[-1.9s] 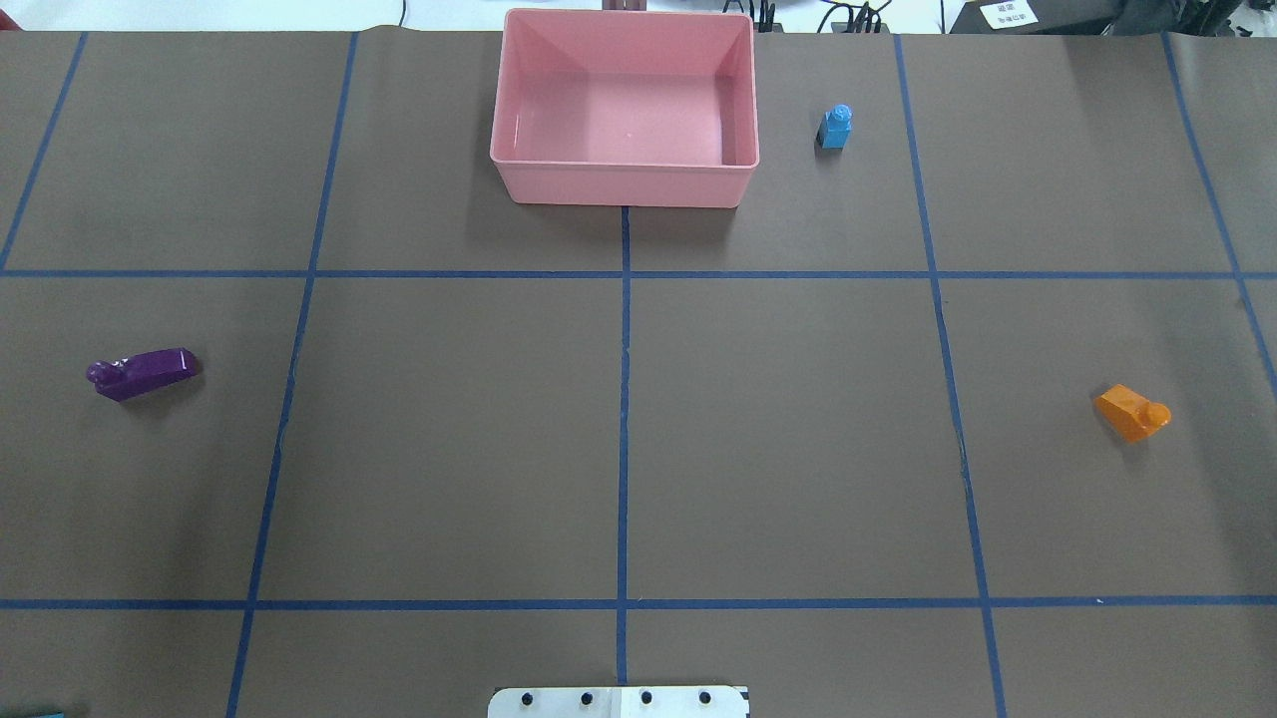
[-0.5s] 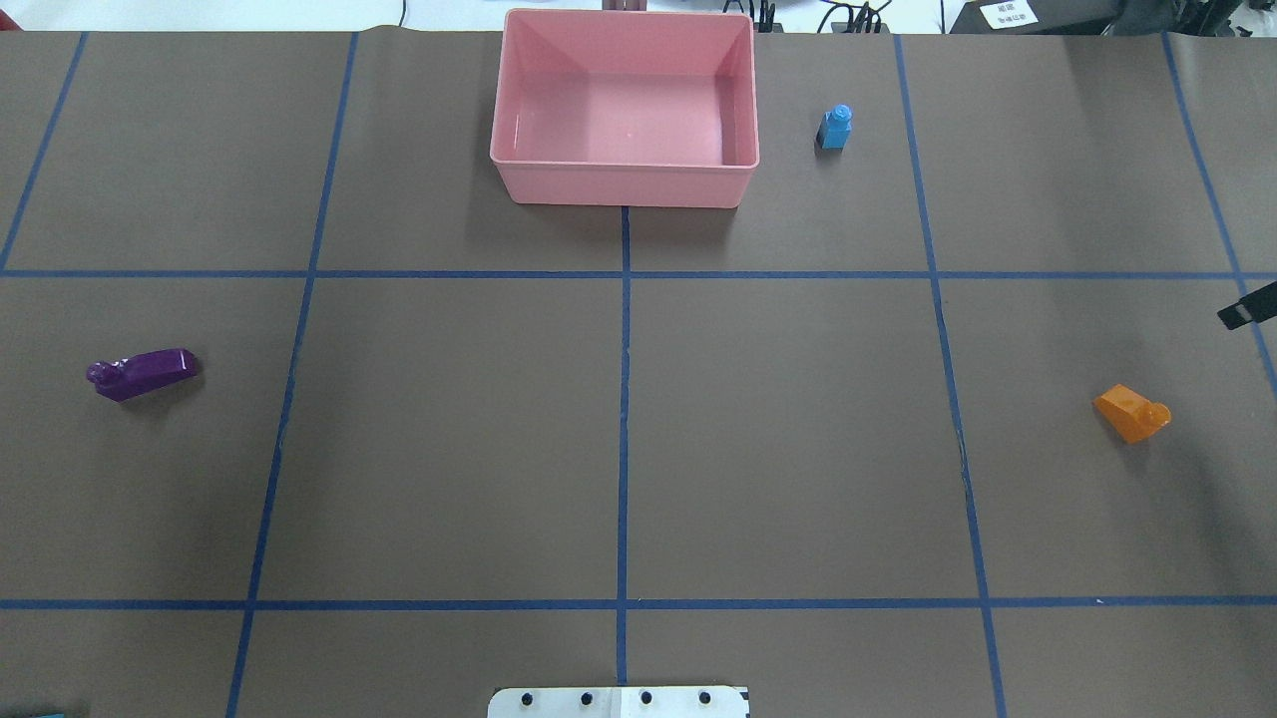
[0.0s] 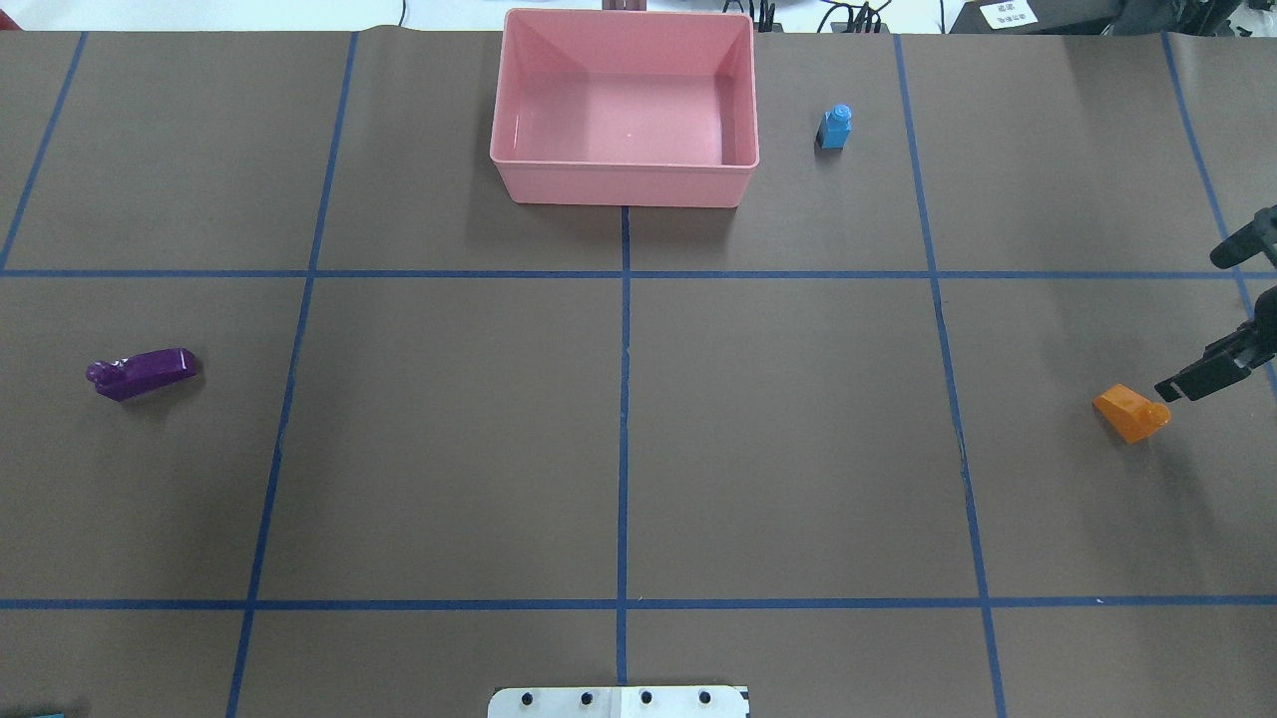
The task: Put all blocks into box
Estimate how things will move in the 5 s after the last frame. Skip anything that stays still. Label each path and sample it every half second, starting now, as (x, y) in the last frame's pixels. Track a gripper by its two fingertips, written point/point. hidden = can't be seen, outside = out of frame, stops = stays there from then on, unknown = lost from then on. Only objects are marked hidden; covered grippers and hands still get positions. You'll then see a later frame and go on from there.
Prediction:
orange block: (1131, 413) (1131, 413) (1131, 413) (1128, 375) (1122, 306) (1116, 237) (1026, 161) (906, 98) (837, 74) (790, 72) (749, 68)
robot's left gripper: outside outside outside outside outside outside (4, 294)/(47, 344) (62, 332)/(98, 385) (97, 335)/(132, 386) (109, 345)/(142, 395) (117, 359)/(147, 407)
robot's right gripper: (1149, 401)/(1196, 365) (1123, 433)/(1173, 402) (1110, 440)/(1153, 412) (1125, 424)/(1144, 413) (1164, 369)/(1184, 361) (1136, 273)/(1161, 268) (1004, 173)/(1034, 178) (856, 93)/(887, 105) (806, 73)/(836, 84) (769, 78)/(798, 88) (724, 78)/(751, 85)

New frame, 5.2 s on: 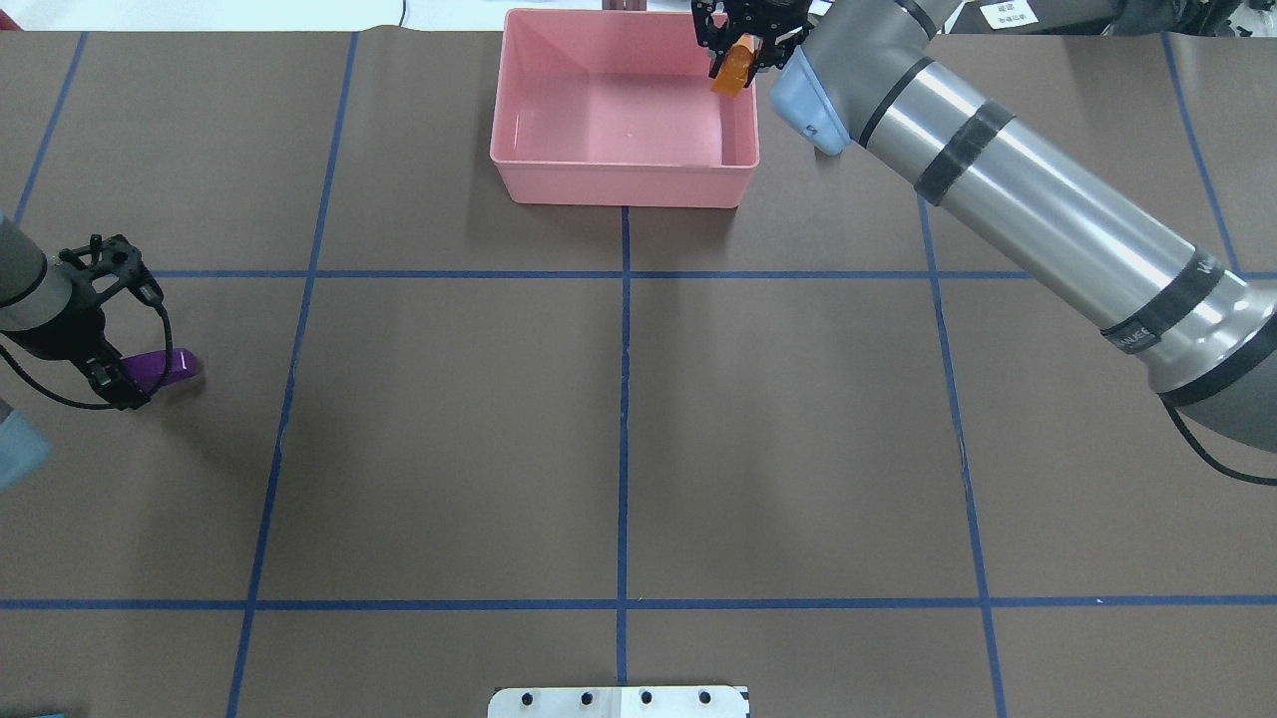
orange block: (734, 66) (703, 69) (656, 114) (651, 100) stops
purple block: (148, 373) (145, 368) (151, 356) (166, 277) (285, 195) (404, 114) (523, 32) (545, 22) (547, 22) (548, 23) (553, 39)
small blue block: hidden hidden (834, 128) (834, 128) (834, 128) (834, 128) (834, 128) (834, 128) (834, 128) (840, 117) (851, 74)
robot's left gripper: (118, 362)/(146, 406) (125, 377)/(139, 396) (126, 369)/(141, 387) (152, 294)/(175, 305) (276, 179)/(308, 175) (438, 91)/(469, 80) (513, 47)/(543, 36) (535, 35)/(564, 23) stops
robot's right gripper: (713, 75)/(741, 83) (685, 67)/(713, 74) (657, 31)/(725, 48) (710, 9)/(790, 18) (838, 92)/(915, 73) (864, 111)/(933, 95) (827, 129)/(892, 119) (816, 145)/(875, 135) (813, 147)/(866, 137) (825, 143)/(855, 137) (836, 92)/(860, 88)

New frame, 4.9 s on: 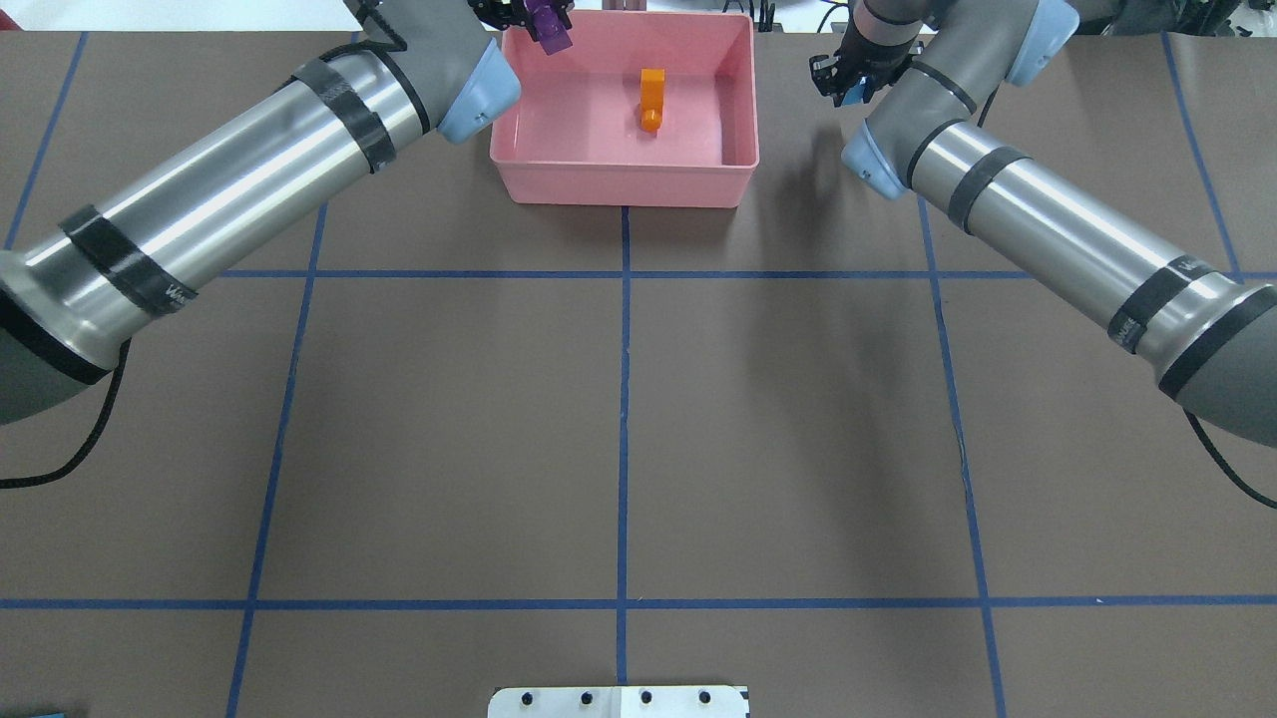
purple block: (547, 20) (577, 104) stops
small blue block: (852, 86) (837, 28) (774, 12) (724, 36) (714, 79) (704, 122) (696, 154) stops
robot's left gripper: (537, 34)/(564, 23) (543, 51)/(593, 32) (438, 44)/(522, 40) (205, 155)/(293, 178) (21, 297)/(97, 344) outside outside outside outside outside outside
robot's right gripper: (834, 103)/(858, 100) (821, 42)/(846, 40) (756, 21)/(783, 23) (688, 50)/(715, 52) (646, 64)/(683, 70) (619, 31)/(691, 48) (633, 3)/(706, 23) outside/(757, 15) (775, 31)/(863, 31) (939, 119)/(1032, 100) (1077, 195)/(1168, 166)

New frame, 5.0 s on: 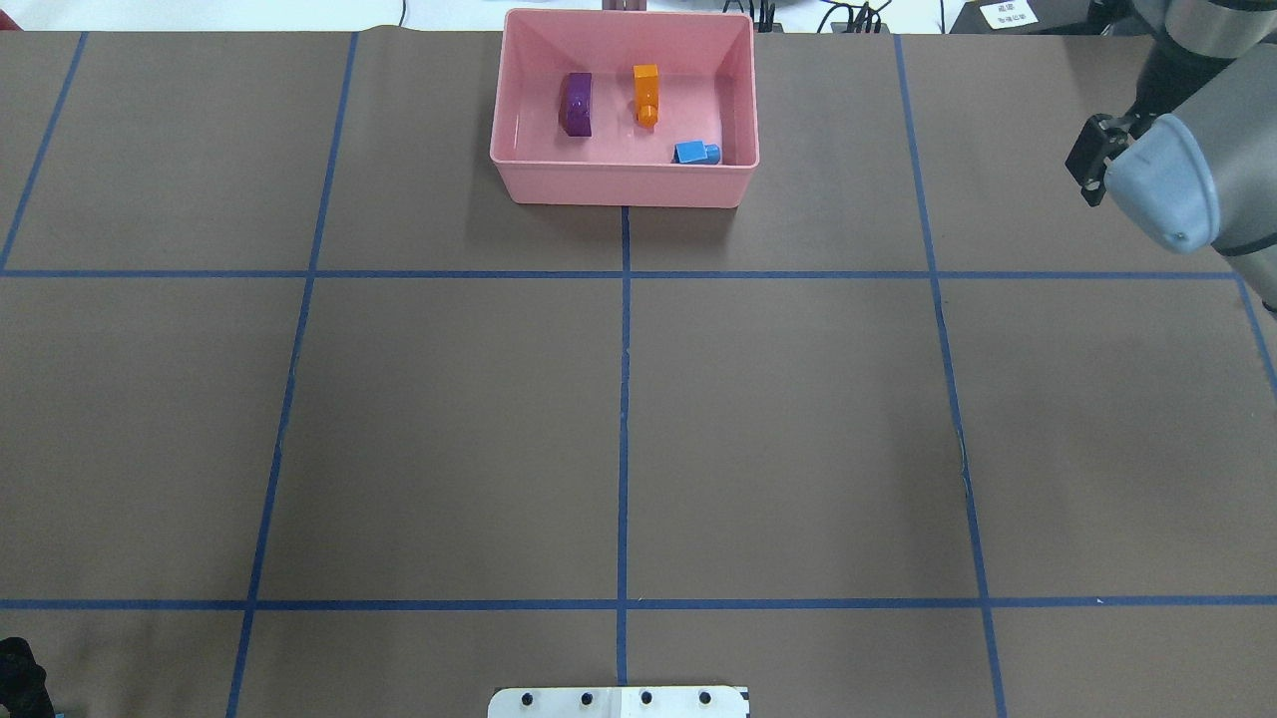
long blue block: hidden hidden hidden hidden hidden hidden (84, 694) (194, 506) (342, 301) (454, 189) (513, 130)
robot's left gripper: outside outside outside outside outside outside (66, 704)/outside (193, 483)/(220, 490) (324, 279)/(355, 278) (443, 156)/(473, 150) (500, 102)/(530, 93)
robot's right gripper: (1084, 199)/(1174, 170) (1128, 219)/(1217, 188) (1134, 221)/(1223, 190) (1137, 221)/(1227, 189) (1159, 214)/(1249, 181) outside outside outside outside outside outside

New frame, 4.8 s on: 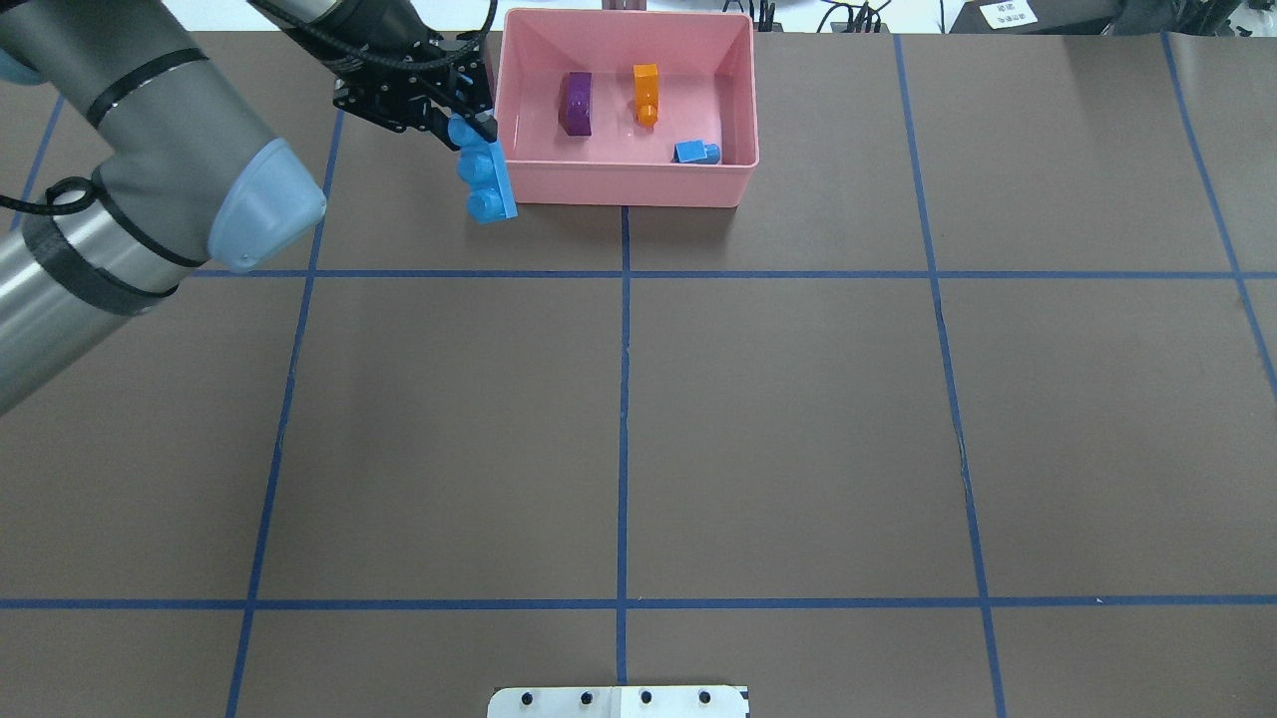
long blue block: (479, 160) (554, 94) (598, 37) (615, 44) (624, 75) (633, 106) (642, 138) stops
green block: hidden hidden hidden hidden hidden hidden (1187, 144) (949, 105) (778, 87) (723, 108) (688, 110)
robot's left gripper: (461, 139)/(491, 131) (541, 63)/(569, 52) (575, 11)/outside (593, 27)/(619, 17) (588, 69)/(651, 47) (499, 42)/(574, 13) (310, 73)/(392, 61) (120, 135)/(206, 142) outside/(82, 221) outside/(32, 256) outside
robot's right gripper: outside outside outside outside outside outside (1157, 114)/(1190, 112) (902, 64)/(933, 67) (747, 50)/(775, 56) (695, 54)/(722, 59) (655, 30)/(713, 40)

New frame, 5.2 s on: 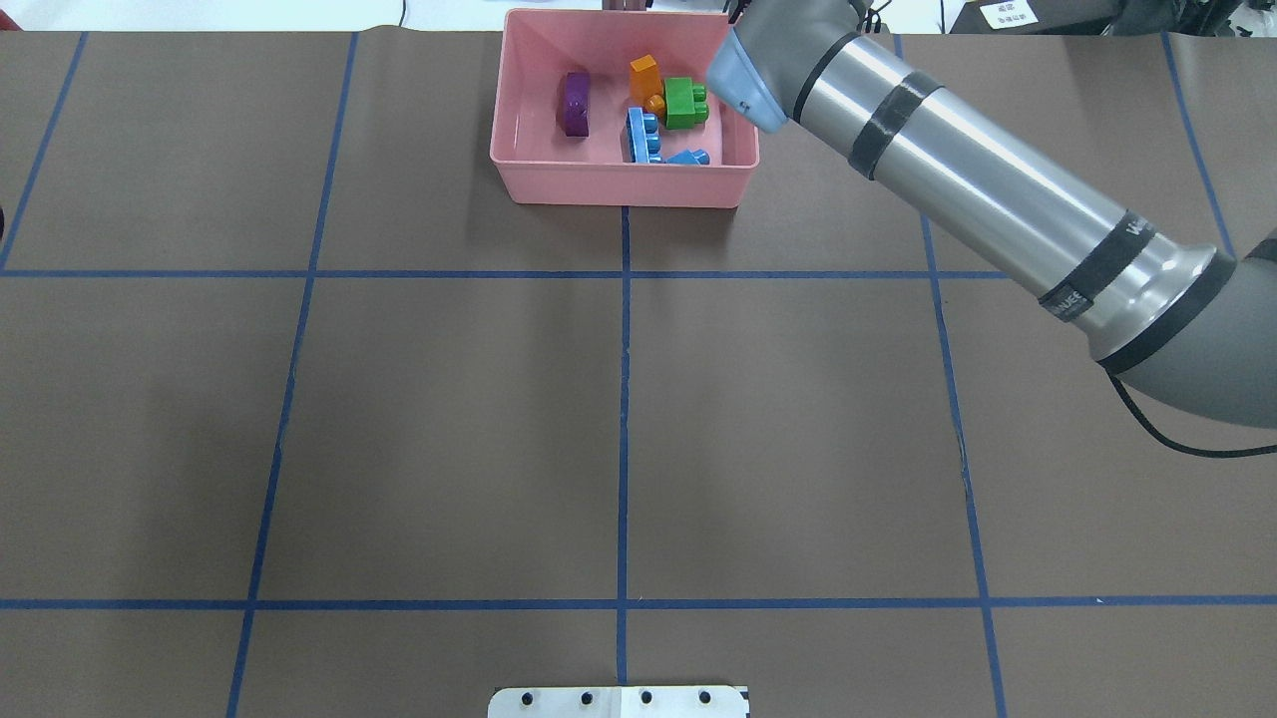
robot's right gripper: outside/(729, 14) outside (1078, 36)/(1147, 27) outside outside outside outside outside stops

